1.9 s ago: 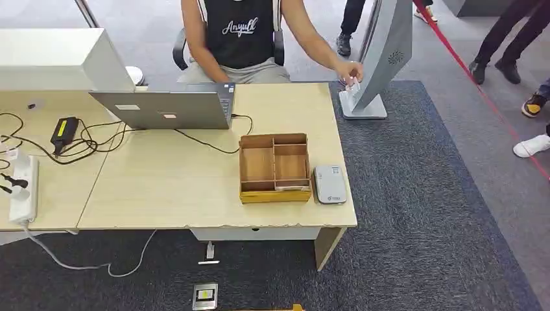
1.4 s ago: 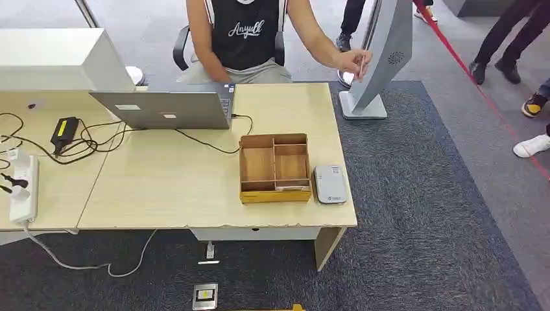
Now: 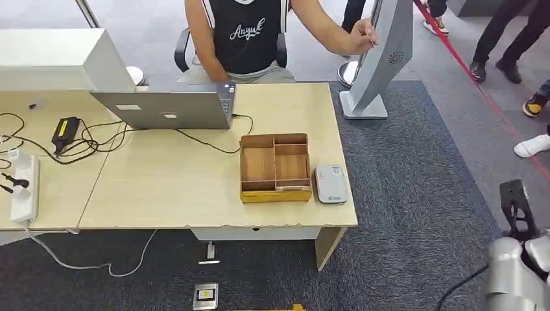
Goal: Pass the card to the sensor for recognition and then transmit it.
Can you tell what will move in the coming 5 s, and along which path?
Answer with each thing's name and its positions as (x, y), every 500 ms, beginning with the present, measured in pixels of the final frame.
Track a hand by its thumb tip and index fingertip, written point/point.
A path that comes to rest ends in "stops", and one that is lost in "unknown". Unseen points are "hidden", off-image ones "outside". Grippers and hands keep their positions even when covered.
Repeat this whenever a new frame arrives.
white ID card: (371, 40) (369, 43) (367, 47) (359, 54) (355, 58) hidden hidden hidden hidden hidden hidden
robot hand: outside outside (451, 75)/(510, 5) (433, 76)/(482, 7) (395, 82)/(427, 16) (329, 95)/(331, 37) (306, 100)/(298, 50) (313, 100)/(307, 57) (320, 100)/(315, 64) (320, 96)/(318, 63) (319, 93)/(319, 63)
human hand on the right: (367, 40)/(375, 40) (362, 39)/(370, 40) (358, 39)/(365, 40) (349, 48)/(357, 46) (338, 54)/(346, 51) (322, 56)/(331, 54) (315, 66)/(324, 65) (313, 82)/(324, 82) (311, 98)/(323, 100) stops

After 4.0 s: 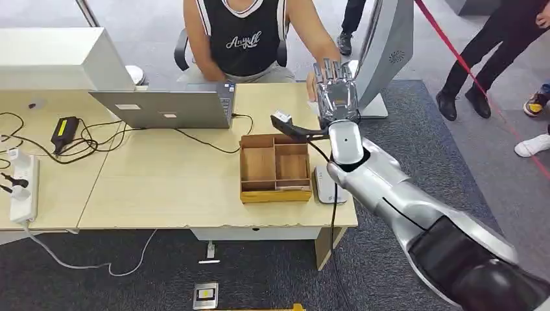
robot hand: (320, 100)/(315, 64) (320, 96)/(318, 63) (319, 93)/(319, 63) (317, 93)/(318, 62) (347, 99)/(352, 76) (359, 118)/(364, 98) (350, 135)/(354, 115) (345, 142)/(349, 121) (344, 146)/(349, 127) (342, 154)/(346, 135) (339, 160)/(343, 141)

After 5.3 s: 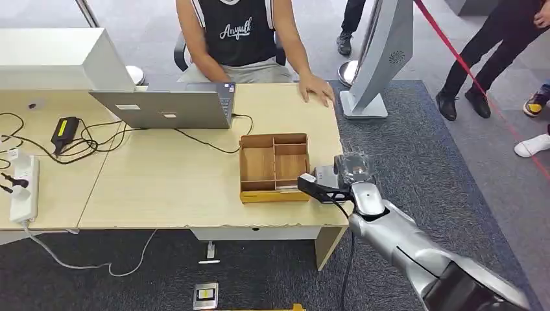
robot hand: (339, 161)/(342, 142) (334, 162)/(338, 143) (332, 162)/(335, 143) (331, 162)/(333, 143) (346, 133)/(356, 113) (328, 117)/(336, 95) (306, 102)/(312, 78) (269, 88)/(271, 60) (269, 86)/(270, 56) (280, 86)/(282, 56) (287, 87)/(288, 56)
human hand on the right: (307, 101)/(327, 106) (307, 101)/(327, 106) (307, 101)/(327, 106) (307, 101)/(327, 106) (307, 101)/(327, 106) (290, 70)/(303, 72) (276, 48)/(283, 48) (270, 62)/(278, 62) (275, 70)/(283, 72) (281, 77)/(291, 80) (283, 86)/(296, 88)

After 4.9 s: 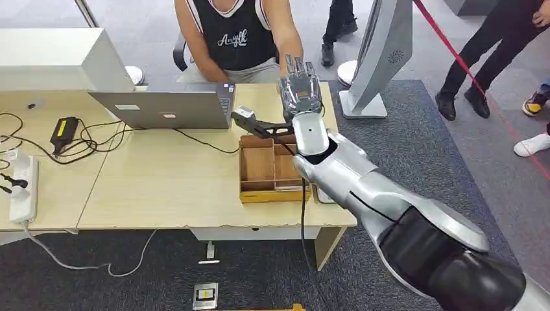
robot hand: (286, 87)/(287, 56) (290, 87)/(293, 55) (299, 95)/(297, 67) (289, 107)/(300, 61) (279, 104)/(300, 60) (333, 105)/(367, 70) (356, 123)/(390, 86) (357, 143)/(389, 101) (318, 159)/(352, 113) (306, 170)/(334, 120) (282, 186)/(294, 132)
human hand on the right: (283, 85)/(296, 87) (283, 92)/(299, 94) (293, 93)/(308, 95) (308, 83)/(321, 87) (312, 85)/(324, 90) (317, 96)/(329, 101) (315, 100)/(330, 104) stops

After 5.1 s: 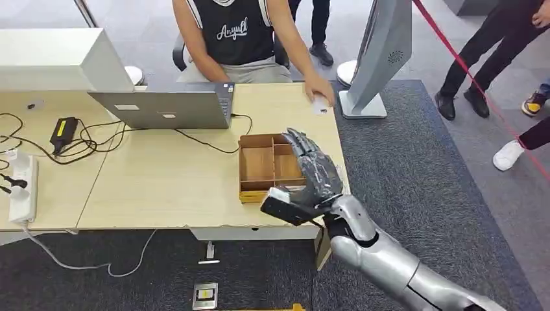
robot hand: (277, 190)/(284, 134) (263, 203)/(250, 154) (264, 209)/(248, 163) (267, 212)/(251, 169) (274, 209)/(259, 167) (281, 207)/(267, 166) (296, 206)/(286, 165) (301, 204)/(294, 162) (291, 204)/(284, 162) (283, 204)/(276, 163) (283, 205)/(274, 164)

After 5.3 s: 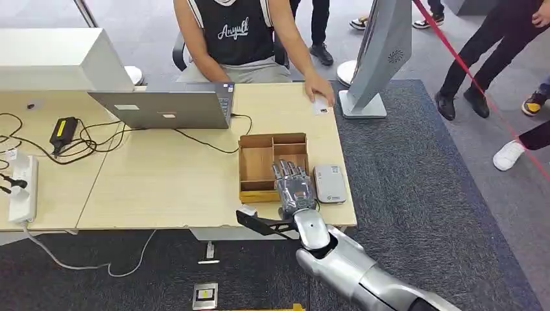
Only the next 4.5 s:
thin pale card: hidden hidden (292, 187) hidden hidden hidden (287, 165) (290, 144) (282, 124) (268, 114)
robot hand: (283, 205)/(274, 165) (286, 202)/(279, 162) (290, 199)/(284, 159) (289, 195)/(285, 166) (287, 193)/(284, 174) (286, 194)/(283, 178) (288, 177)/(285, 158) (292, 148)/(291, 125) (284, 127)/(282, 103) (270, 116)/(265, 90)
human hand on the right: (312, 101)/(331, 106) (312, 101)/(331, 106) (312, 101)/(331, 106) (312, 101)/(331, 106) (312, 101)/(331, 106) (312, 101)/(331, 106) (312, 101)/(331, 106) (310, 95)/(330, 97) (291, 75)/(309, 80) (268, 60)/(281, 67)

